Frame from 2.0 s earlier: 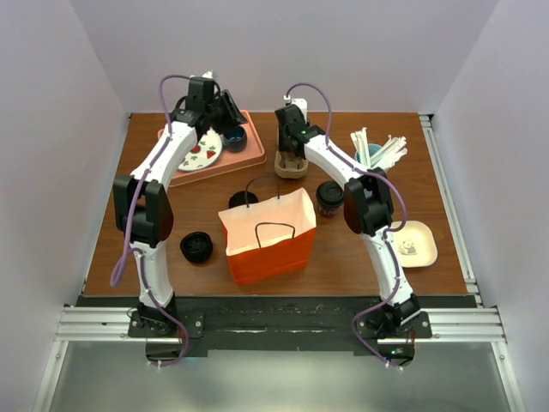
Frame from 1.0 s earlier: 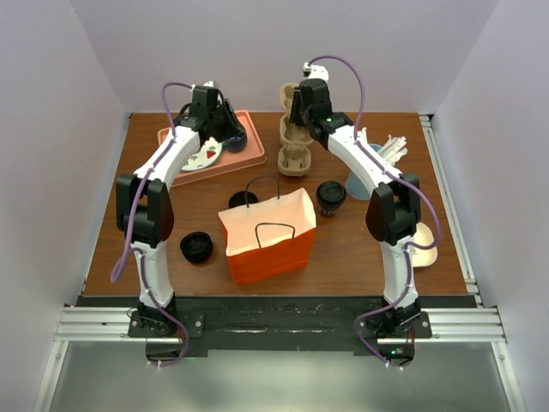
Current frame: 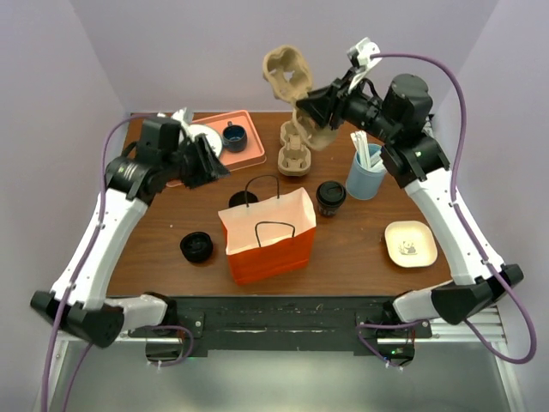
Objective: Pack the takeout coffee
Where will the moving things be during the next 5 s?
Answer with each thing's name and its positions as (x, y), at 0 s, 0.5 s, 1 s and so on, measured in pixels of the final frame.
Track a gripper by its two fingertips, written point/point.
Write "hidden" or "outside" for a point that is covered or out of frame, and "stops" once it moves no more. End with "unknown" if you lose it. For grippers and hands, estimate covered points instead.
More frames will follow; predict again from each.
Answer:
brown pulp cup carrier: (298, 98) (281, 129) (265, 156) (255, 164) (246, 164) (256, 176) (260, 175) (257, 164) (255, 164) (253, 162) (266, 177)
orange paper bag: (269, 236) (269, 237) (269, 237) (271, 235) (276, 230) (279, 226) (281, 222) stops
robot's left gripper: (217, 178)/(228, 173) (209, 222)/(220, 218) (217, 223)/(227, 218) (223, 214)/(223, 214) (232, 201)/(232, 201) (236, 198)/(236, 198) (242, 199)/(242, 199) stops
robot's right gripper: (299, 101)/(306, 95) (283, 138)/(286, 130) (270, 161)/(271, 151) (256, 175)/(256, 165) (249, 171)/(249, 161) (261, 187)/(263, 177) (262, 183)/(265, 173) (257, 169)/(260, 159) (256, 167)/(260, 157) (255, 162)/(259, 153) (270, 188)/(273, 178)

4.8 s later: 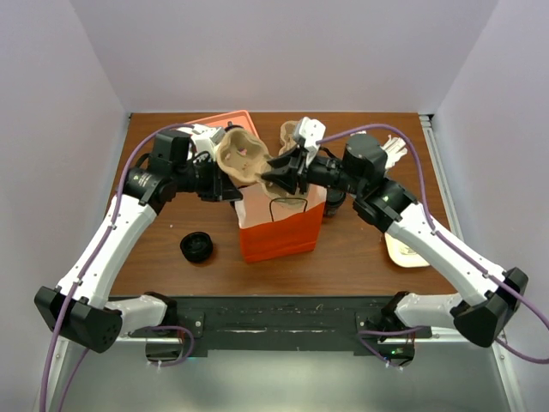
brown pulp cup carrier: (262, 170) (270, 185) (273, 175) (271, 168) (269, 167) (271, 165) (273, 164) (273, 164) (276, 172) (276, 183) (274, 187)
orange paper bag: (280, 221) (282, 221) (286, 216) (287, 215) (287, 215) (289, 215) (291, 215) (292, 215) (292, 216) (288, 218) (284, 217)
robot's left gripper: (241, 196)/(241, 196) (243, 197)/(243, 197) (232, 174)/(242, 175) (217, 194)/(228, 190) (237, 202)/(245, 194) (256, 213)/(264, 208) (249, 206)/(258, 201) (248, 213)/(257, 208) (253, 214)/(254, 213) (250, 216)/(250, 216) (247, 217)/(247, 217)
robot's right gripper: (263, 174)/(267, 164) (272, 193)/(275, 182) (274, 180)/(277, 170) (270, 173)/(274, 163) (269, 170)/(274, 160) (272, 168)/(276, 158) (273, 168)/(277, 159) (273, 168)/(277, 159) (273, 171)/(277, 162) (278, 190)/(281, 180) (276, 191)/(278, 180)

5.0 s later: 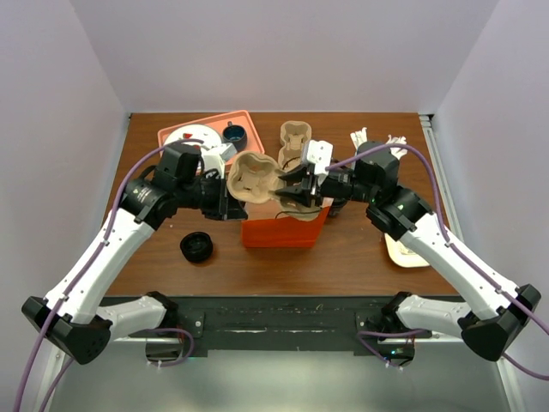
brown pulp cup carrier: (274, 186) (273, 185) (271, 181) (280, 208) (287, 237) (286, 238) (298, 243) (301, 248) (301, 250) (301, 251) (296, 254)
orange paper bag: (284, 217) (284, 217) (286, 225) (289, 233) (291, 238) (291, 236) (297, 240) (301, 243) (301, 245) (299, 247) (296, 251)
robot's left gripper: (247, 217)/(247, 217) (245, 221)/(245, 221) (243, 224)/(244, 224) (225, 204)/(235, 206) (216, 204)/(229, 204) (240, 228)/(254, 227) (258, 229)/(258, 229) (258, 233)/(258, 233) stops
robot's right gripper: (276, 190)/(278, 179) (272, 187)/(275, 176) (269, 180)/(272, 170) (273, 181)/(273, 179) (278, 180)/(279, 177) (304, 202)/(306, 199) (307, 229)/(308, 225) (290, 246)/(291, 241) (288, 243)/(289, 236) (296, 246)/(296, 233) (293, 235)/(293, 234)

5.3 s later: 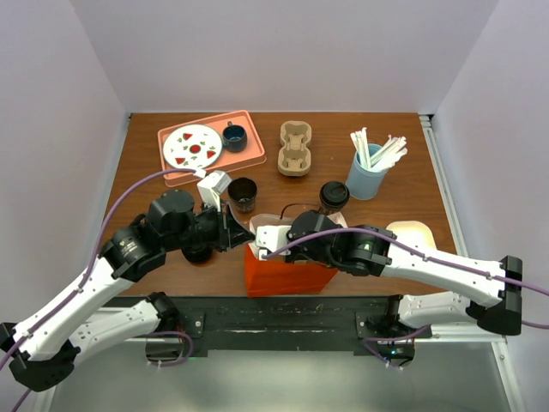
brown pulp cup carrier: (293, 257) (295, 256) (300, 253) (302, 250) (300, 246) (300, 246) (296, 245) (291, 245) (288, 242) (282, 231) (279, 215)
orange paper bag: (293, 254) (294, 254) (299, 251) (301, 246) (299, 242) (299, 242) (295, 240) (291, 239) (289, 240) (285, 238) (283, 236)
robot's left gripper: (253, 235)/(253, 235) (252, 238)/(252, 238) (254, 233)/(254, 233) (254, 230)/(254, 230) (254, 230)/(254, 230) (252, 228)/(252, 228) (252, 228)/(252, 228) (250, 229)/(250, 229) (247, 228)/(248, 229) (243, 219)/(248, 222) (231, 207)/(242, 211)
robot's right gripper: (293, 235)/(293, 235) (294, 221)/(294, 221) (293, 240)/(293, 236) (300, 251)/(300, 238) (301, 246)/(302, 229) (302, 243)/(303, 228) (297, 243)/(298, 226) (288, 229)/(288, 226) (286, 220)/(286, 219) (282, 199)/(282, 198) (285, 179)/(285, 179)

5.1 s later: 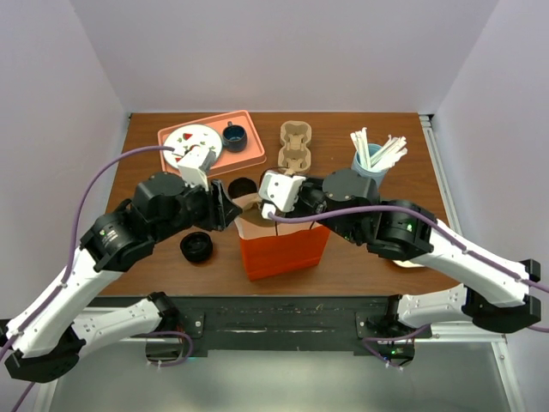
brown pulp cup carrier: (279, 212) (276, 192) (272, 191) (270, 195) (272, 201) (274, 206) (277, 206) (279, 202) (280, 210) stops
robot's left gripper: (229, 205)/(240, 209) (213, 194)/(230, 197) (207, 190)/(225, 193) (186, 185)/(206, 186) (186, 190)/(205, 190) (184, 192)/(203, 193) (188, 195)/(207, 196) (191, 197)/(210, 197) (193, 198)/(212, 198) stops
robot's right gripper: (286, 177)/(286, 176) (296, 163)/(296, 163) (305, 157)/(306, 157) (300, 171)/(301, 171) (300, 176)/(300, 176) (307, 179)/(307, 179) (309, 177)/(309, 177) (313, 175)/(314, 175) (314, 182)/(315, 182) (315, 185)/(316, 185) (317, 186)/(318, 186)

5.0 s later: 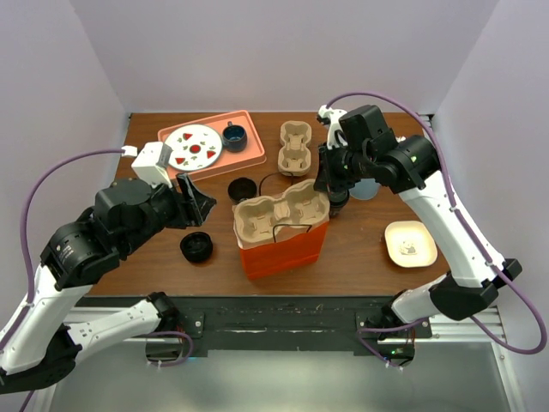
brown pulp cup carrier: (281, 213) (284, 212) (279, 217) (277, 222) (275, 240) stops
robot's left gripper: (195, 198)/(214, 199) (196, 199)/(215, 200) (194, 199)/(213, 200) (193, 199)/(212, 201) (191, 200)/(210, 201) (206, 213)/(224, 214) (232, 226)/(232, 226) (216, 222)/(233, 223) (219, 217)/(228, 217) (213, 212)/(226, 213) (170, 191)/(199, 185)
robot's right gripper: (317, 186)/(318, 186) (319, 184)/(319, 184) (315, 191)/(315, 191) (311, 192)/(311, 191) (306, 185)/(321, 182) (316, 189)/(329, 186) (320, 204)/(323, 203) (316, 183)/(329, 181) (314, 173)/(344, 169) (319, 164)/(352, 160) (314, 165)/(347, 163)

